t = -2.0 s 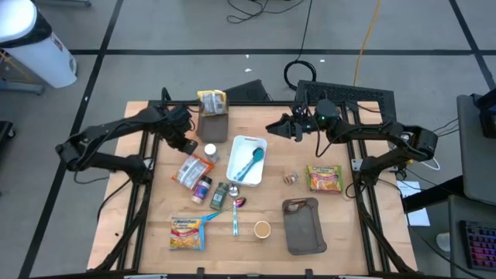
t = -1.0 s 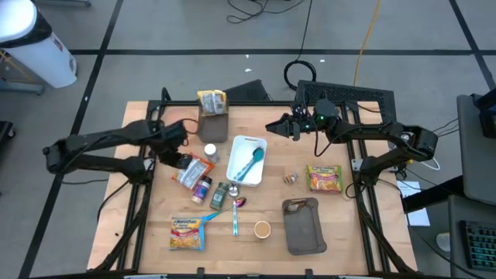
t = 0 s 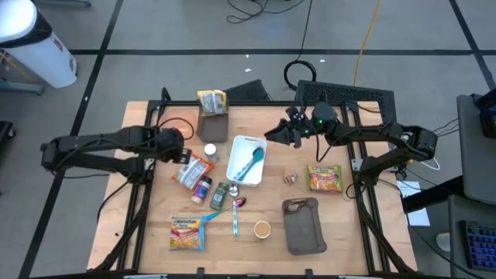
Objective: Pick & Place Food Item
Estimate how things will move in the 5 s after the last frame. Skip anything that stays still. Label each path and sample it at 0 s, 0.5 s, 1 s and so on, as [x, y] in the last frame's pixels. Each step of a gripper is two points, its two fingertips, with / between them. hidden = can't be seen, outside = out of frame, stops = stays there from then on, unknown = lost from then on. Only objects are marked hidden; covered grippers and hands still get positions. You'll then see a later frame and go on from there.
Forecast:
orange snack packet: [192, 171] [192, 171] [192, 171] [192, 172] [192, 173] [191, 174] [190, 175] [188, 179] [187, 179] [187, 176] [191, 155]
robot's left gripper: [177, 157]/[182, 158] [179, 152]/[190, 155] [184, 155]/[194, 159] [187, 157]/[196, 161] [184, 156]/[194, 160] [182, 156]/[191, 161] [182, 156]/[190, 162] [180, 161]/[189, 167] [184, 164]/[186, 166] [186, 162]/[186, 162] [188, 145]/[188, 146]

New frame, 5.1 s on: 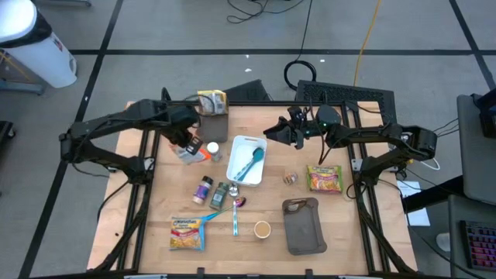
orange snack packet: [191, 150] [222, 133] [238, 125] [243, 123] [246, 121] [246, 122] [246, 123] [247, 131] [250, 142] stops
robot's left gripper: [189, 143]/[189, 143] [217, 121]/[217, 121] [233, 113]/[233, 113] [237, 112]/[237, 112] [239, 109]/[239, 109] [239, 110]/[239, 110] [240, 112]/[240, 112] [238, 109]/[242, 114] [246, 108]/[246, 116] [253, 120]/[253, 129] [253, 129]/[253, 139]
robot's right gripper: [266, 135]/[264, 132] [259, 135]/[257, 129] [257, 130]/[257, 124] [257, 121]/[259, 115] [257, 124]/[258, 118] [257, 121]/[258, 120] [258, 121]/[258, 121] [257, 124]/[257, 124] [261, 135]/[261, 135] stops

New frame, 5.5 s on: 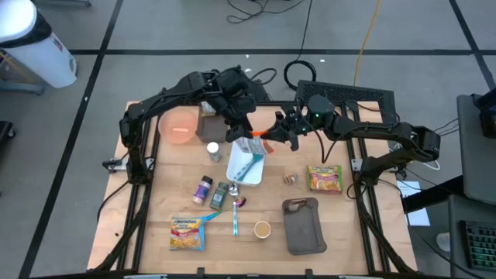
orange snack packet: [253, 143] [248, 138] [244, 133] [239, 128] [218, 107] [212, 103] [211, 106] [213, 107] stops
robot's left gripper: [252, 131]/[252, 138] [252, 133]/[252, 134] [250, 130]/[250, 130] [236, 122]/[236, 122] [215, 103]/[215, 103] [210, 99]/[210, 99] [209, 104]/[209, 104] [214, 100]/[214, 100] stops
robot's right gripper: [261, 136]/[261, 136] [261, 136]/[261, 136] [261, 136]/[260, 134] [262, 124]/[261, 119] [262, 126]/[262, 122] [262, 123]/[262, 119] [260, 120]/[261, 117] [261, 116]/[263, 112] [265, 112]/[266, 109] stops

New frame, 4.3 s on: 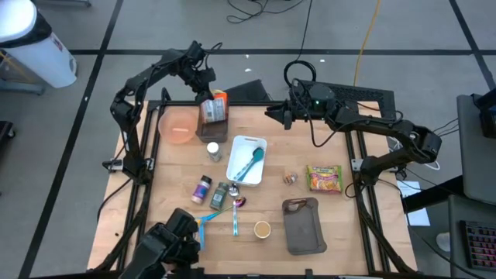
robot's left gripper: [213, 100]/[213, 100] [213, 104]/[213, 104] [212, 103]/[212, 103] [213, 101]/[213, 101] [212, 93]/[213, 97] [207, 70]/[210, 76] [168, 82]/[170, 89] [170, 120]/[170, 125] [186, 144]/[186, 147] [194, 150]/[196, 155] [197, 166]/[199, 171]
robot's right gripper: [265, 113]/[267, 109] [265, 113]/[267, 109] [265, 113]/[267, 109] [265, 114]/[267, 110] [265, 114]/[267, 110] [266, 108]/[269, 105] [265, 103]/[269, 101] [256, 109]/[260, 107] [251, 117]/[255, 115] stops

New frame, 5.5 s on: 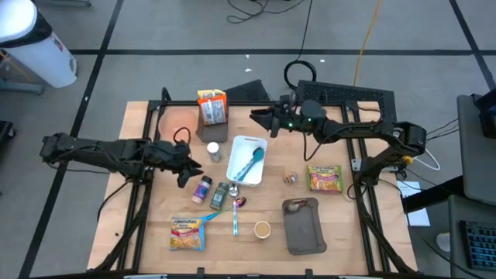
small clear food jar: [291, 178] [291, 178] [291, 178] [291, 178] [291, 178] [291, 178] [291, 178] [289, 178] [288, 178] [283, 179] [278, 182]
robot's left gripper: [203, 166]/[204, 172] [210, 158]/[211, 164] [214, 162]/[216, 165] [224, 175]/[226, 177] [229, 176]/[231, 179] stops
robot's right gripper: [250, 115]/[251, 112] [254, 116]/[251, 113] [261, 159]/[258, 151] [285, 178]/[283, 168] [293, 178]/[287, 167] [298, 183]/[292, 174] [297, 183]/[292, 174] [292, 184]/[289, 174] [287, 178]/[287, 172] [287, 186]/[287, 174] [279, 186]/[279, 175]

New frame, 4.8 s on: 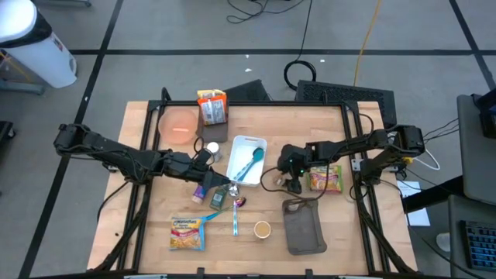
small clear food jar: [280, 181] [275, 184] [268, 187] stops
robot's left gripper: [230, 180]/[231, 182] [230, 180]/[231, 182] [230, 180]/[231, 182] [233, 178]/[235, 182] [236, 179]/[238, 183] [237, 177]/[238, 181] [236, 181]/[236, 186] [233, 187]/[232, 192] [232, 189]/[231, 194] [232, 188]/[231, 193] [233, 186]/[232, 190]
robot's right gripper: [281, 187]/[282, 175] [279, 186]/[280, 176] [277, 188]/[277, 178] [270, 185]/[268, 172] [265, 183]/[266, 171] [263, 189]/[263, 178] [251, 182]/[251, 172] [247, 180]/[249, 174] [247, 193]/[246, 179] [257, 196]/[260, 177] [261, 197]/[267, 180]

